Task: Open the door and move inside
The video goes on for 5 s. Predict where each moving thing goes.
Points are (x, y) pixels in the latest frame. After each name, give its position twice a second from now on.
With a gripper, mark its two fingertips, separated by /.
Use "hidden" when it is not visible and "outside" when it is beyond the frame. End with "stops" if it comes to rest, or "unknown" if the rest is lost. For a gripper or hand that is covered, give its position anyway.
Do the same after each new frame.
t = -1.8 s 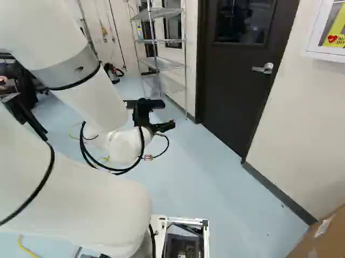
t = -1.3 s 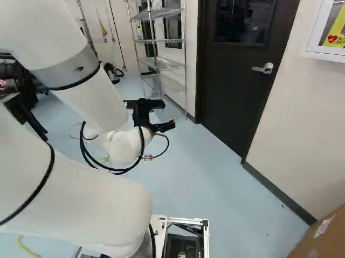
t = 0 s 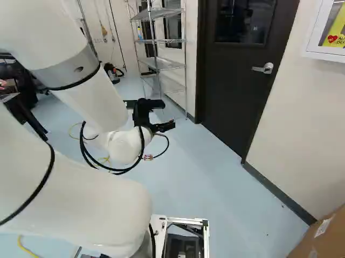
dark door with window and lever handle: (238, 67) (243, 70) (248, 74) (249, 76) (235, 77) (219, 78) (197, 78) (171, 79) (141, 81) (125, 82) (113, 84)

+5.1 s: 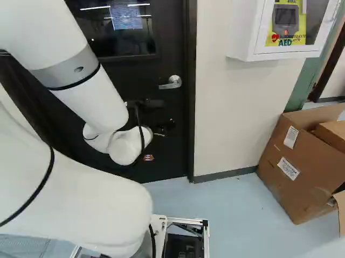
black robot gripper: (172, 122)/(175, 125) (172, 118)/(175, 121) (172, 113)/(175, 116) (172, 107)/(175, 110) (172, 99)/(175, 102) (171, 91)/(174, 94) (170, 85)/(173, 88) (169, 79)/(172, 83) (168, 74)/(170, 77) (169, 80)/(171, 83) (169, 84)/(171, 88)

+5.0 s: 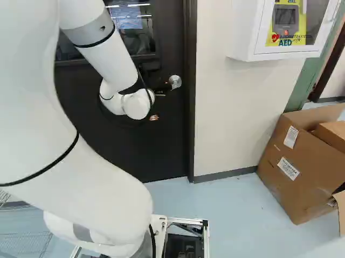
dark door with window and lever handle: (111, 84) (111, 84) (110, 83) (109, 82) (108, 82) (107, 81) (105, 80) (103, 79) stops
black robot gripper: (169, 84)/(171, 88) (169, 91)/(172, 94) (170, 95)/(173, 98) (171, 96)/(174, 98) (172, 94)/(174, 96) (172, 92)/(174, 94) (170, 90)/(172, 92) (169, 89)/(171, 91) (168, 88)/(170, 90) stops

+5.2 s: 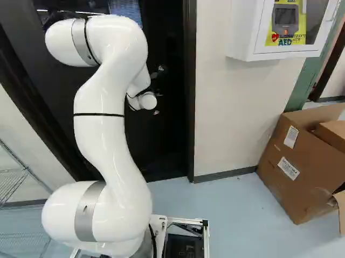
dark door with window and lever handle: (100, 78) (100, 78) (100, 78) (100, 78) (100, 78) (100, 78) (100, 78) (101, 78) (100, 80) (98, 84) (95, 88)
black robot gripper: (166, 89)/(168, 91) (167, 91)/(169, 94) (167, 94)/(169, 97) (170, 99)/(172, 101) (173, 103)/(175, 106) (175, 107)/(177, 110) (176, 111)/(178, 114) stops

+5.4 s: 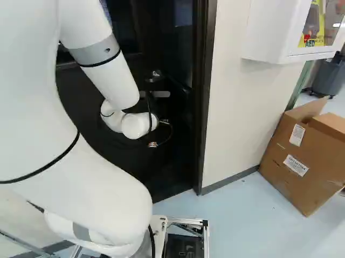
dark door with window and lever handle: (93, 91) (95, 97) (98, 102) (100, 104) (100, 104) (98, 104) (96, 103) (94, 103) (89, 102) (85, 101) (80, 101)
black robot gripper: (176, 113)/(179, 116) (176, 113)/(179, 116) (176, 113)/(179, 116) (176, 113)/(179, 116) (175, 112)/(178, 115) (171, 109)/(173, 112) (166, 106)/(169, 109) (162, 104)/(164, 107) (156, 102)/(158, 105) (150, 101)/(152, 104) (144, 101)/(146, 103)

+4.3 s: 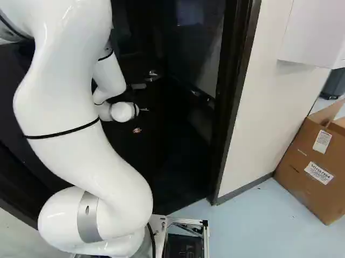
dark door with window and lever handle: (87, 102) (82, 101) (78, 101) (73, 101) (68, 101) (64, 101) (59, 101) (54, 102) (51, 102) (47, 103) (43, 104)
black robot gripper: (152, 102)/(154, 104) (146, 101)/(148, 104) (141, 100)/(143, 103) (136, 99)/(138, 102) (131, 98)/(133, 101) (126, 98)/(128, 101) (121, 98)/(123, 101) (116, 98)/(118, 101) (111, 99)/(113, 101) (105, 99)/(107, 102) (99, 101)/(102, 104)

